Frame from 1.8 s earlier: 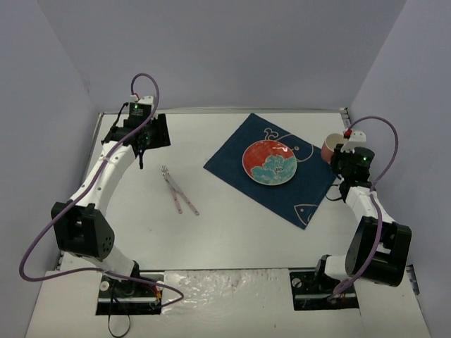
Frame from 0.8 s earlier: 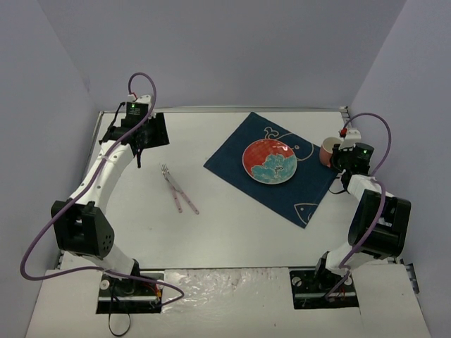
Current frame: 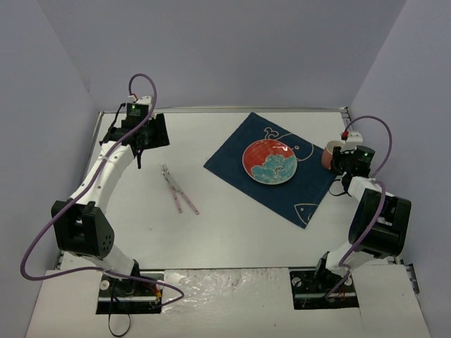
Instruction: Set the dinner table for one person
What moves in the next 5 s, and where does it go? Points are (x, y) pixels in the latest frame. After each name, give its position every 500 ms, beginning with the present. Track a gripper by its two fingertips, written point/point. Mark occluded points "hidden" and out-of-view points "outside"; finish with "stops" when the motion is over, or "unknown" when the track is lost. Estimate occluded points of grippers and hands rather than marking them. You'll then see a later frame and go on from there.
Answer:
pink-handled fork: (172, 188) (172, 188) (172, 188) (172, 188) (172, 188) (171, 189) (165, 190) (144, 184) (155, 158) (219, 141) (232, 144)
robot's left gripper: (153, 143)/(167, 141) (153, 143)/(167, 141) (152, 158)/(176, 154) (156, 188)/(173, 182) (164, 195)/(174, 191) (166, 194)/(173, 191) (166, 193)/(168, 192) (136, 198)/(139, 197) (158, 146)/(162, 146) (221, 141)/(224, 143) (229, 148)/(232, 149)
robot's right gripper: (333, 162)/(339, 162) (336, 145)/(362, 147) (311, 128)/(337, 132) (278, 139)/(301, 138) (275, 142)/(299, 140) (274, 144)/(298, 142) (273, 145)/(297, 142) (272, 147)/(296, 143) (271, 149)/(296, 145) (279, 156)/(305, 152) (282, 164)/(307, 162)

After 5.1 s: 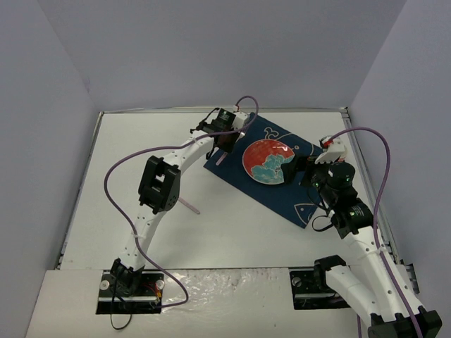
pink-handled knife: (176, 196) (176, 196) (176, 196) (176, 196) (176, 196) (176, 196) (176, 196) (176, 196) (193, 200) (241, 186) (289, 178)
robot's left gripper: (230, 149)/(232, 150) (231, 154)/(233, 155) (230, 153)/(234, 156) (223, 141)/(235, 147) (150, 129)/(176, 126) (97, 167)/(126, 157) (94, 168)/(122, 158) (94, 168)/(122, 158) (95, 168)/(123, 158) stops
robot's right gripper: (282, 165)/(308, 163) (284, 167)/(310, 166) (285, 168)/(311, 166) (280, 166)/(305, 162) (232, 187)/(252, 174) (191, 203)/(203, 186) (180, 207)/(187, 195) (180, 200)/(183, 196) (193, 201)/(195, 199) (244, 183)/(247, 182) (289, 180)/(291, 181)

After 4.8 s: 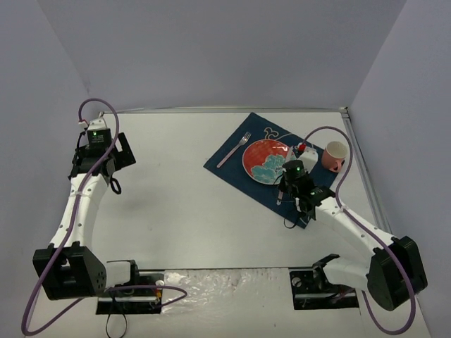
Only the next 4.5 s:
pink-handled knife: (285, 175) (298, 184) (302, 186) stops
robot's left gripper: (99, 169)/(126, 159) (99, 169)/(127, 159) (100, 169)/(127, 158) (100, 169)/(127, 158) (100, 169)/(127, 158) (100, 168)/(128, 158) (105, 161)/(133, 151) (111, 169)/(140, 163) (108, 187)/(138, 181) (105, 188)/(135, 181)
robot's right gripper: (283, 179)/(285, 180) (296, 191)/(298, 192) (300, 190)/(302, 192) (300, 190)/(302, 191) (300, 190)/(302, 191) (296, 176)/(311, 185) (329, 145)/(356, 159) (356, 169)/(388, 184) (355, 178)/(388, 192) (353, 178)/(387, 191)

